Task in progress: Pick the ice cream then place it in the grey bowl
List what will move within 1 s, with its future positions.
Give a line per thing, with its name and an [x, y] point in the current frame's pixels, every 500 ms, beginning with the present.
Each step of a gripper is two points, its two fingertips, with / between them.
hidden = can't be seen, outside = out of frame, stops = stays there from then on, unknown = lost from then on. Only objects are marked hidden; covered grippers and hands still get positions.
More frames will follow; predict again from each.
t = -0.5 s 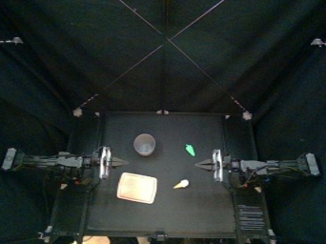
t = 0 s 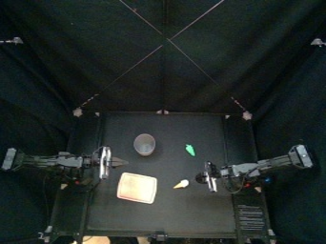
right gripper: [196, 177]/[196, 180] [191, 178]/[193, 189] [185, 179]/[187, 189]

